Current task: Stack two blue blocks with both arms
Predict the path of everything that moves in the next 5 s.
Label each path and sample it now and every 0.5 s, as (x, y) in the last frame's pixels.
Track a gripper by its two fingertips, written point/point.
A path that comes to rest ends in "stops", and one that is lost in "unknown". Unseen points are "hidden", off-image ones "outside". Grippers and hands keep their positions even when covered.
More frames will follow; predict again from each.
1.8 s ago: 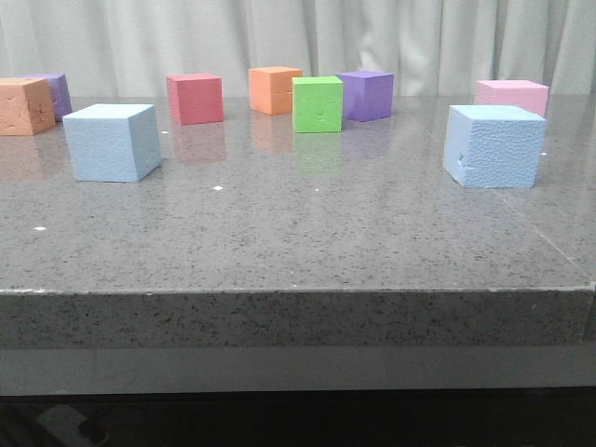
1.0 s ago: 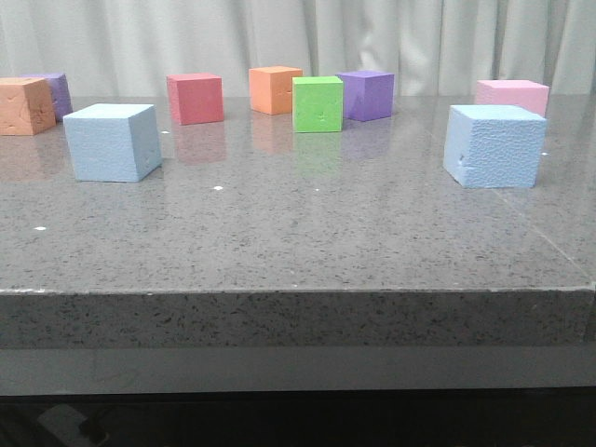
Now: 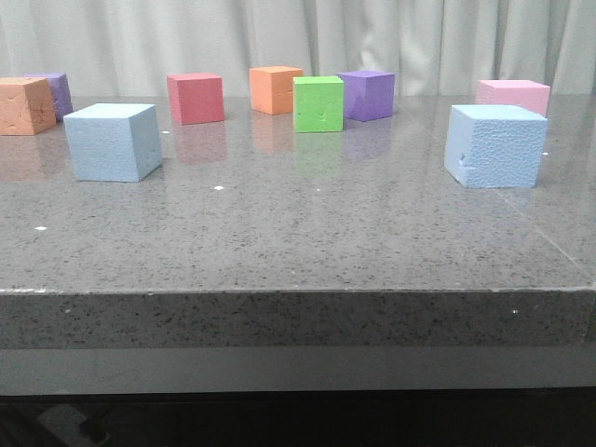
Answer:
textured light blue block: (495, 145) (495, 145) (495, 145) (495, 145) (495, 145) (495, 145) (495, 145) (493, 145) (412, 122) (341, 125) (337, 145)
robot's right gripper: outside outside outside outside outside outside (454, 104)/(529, 107) (453, 127)/(510, 130) (376, 86)/(434, 90) (309, 124)/(364, 131) (299, 120)/(368, 129)

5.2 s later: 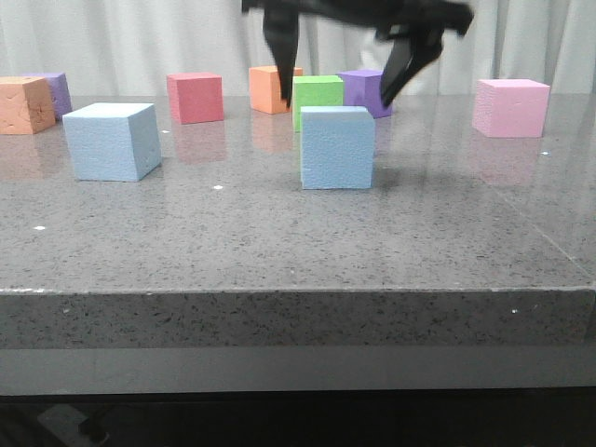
smooth light blue block: (112, 142) (112, 142) (112, 142) (112, 142) (112, 142) (112, 142) (127, 125) (210, 37) (276, 21) (332, 52) (343, 71)
robot's left gripper: outside outside outside outside outside/(40, 7) (67, 93)/(129, 94) (93, 154)/(141, 156) (149, 76)/(186, 79) (308, 17)/(327, 34) (334, 59)/(337, 83) (334, 57)/(337, 84)
robot's right gripper: (299, 80)/(372, 90) outside outside stops

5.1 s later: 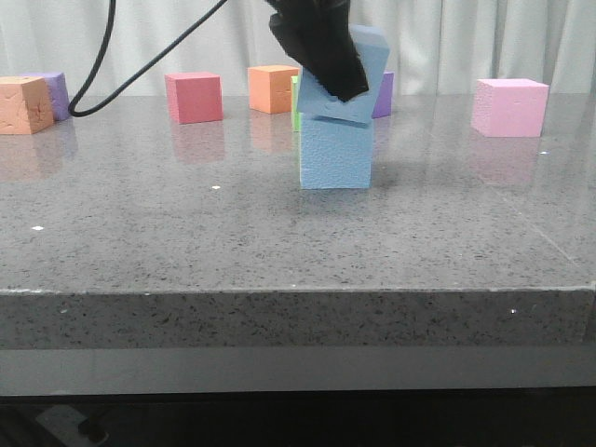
smooth light blue block: (343, 75) (350, 65) (340, 72) (339, 76) stops
robot's left gripper: (334, 56)/(337, 84) (342, 43)/(347, 73) (336, 54)/(341, 84) (327, 52)/(337, 87) outside outside outside outside outside outside outside

